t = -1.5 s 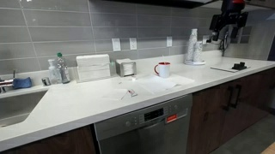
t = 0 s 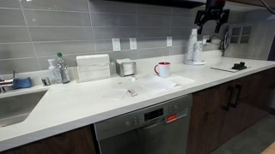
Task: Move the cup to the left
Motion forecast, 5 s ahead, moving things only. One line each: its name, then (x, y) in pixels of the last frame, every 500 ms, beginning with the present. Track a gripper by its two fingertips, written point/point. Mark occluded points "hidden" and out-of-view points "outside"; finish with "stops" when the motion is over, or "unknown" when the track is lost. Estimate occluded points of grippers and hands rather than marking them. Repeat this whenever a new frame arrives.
white mug with red handle: (163, 70) (163, 70) (163, 70) (163, 70) (163, 70) (163, 70) (163, 70) (163, 70) (163, 70) (163, 65) (160, 63)
gripper: (216, 33)/(201, 35) (196, 42)/(182, 43) (186, 53)/(173, 53) (184, 54)/(171, 54) (183, 56)/(170, 56) (180, 62)/(168, 61) (177, 65)/(166, 63) (173, 68)/(167, 67) (170, 68)/(169, 68) (171, 63)/(170, 63) (168, 60)/(167, 60)

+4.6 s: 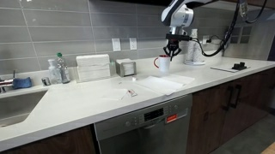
white mug with red handle: (163, 63) (159, 63) (157, 65) (154, 68) (149, 73) (147, 75) (147, 74) (147, 73) stops
gripper: (171, 61)/(170, 61) (167, 61)/(166, 61) (166, 62)/(165, 62) (163, 64)/(161, 65) (156, 69)/(155, 69) (154, 72)/(153, 72) (154, 72)/(153, 72) (154, 71)/(153, 71) (153, 70)/(152, 70) (154, 69)/(148, 69) (165, 62)/(153, 60)

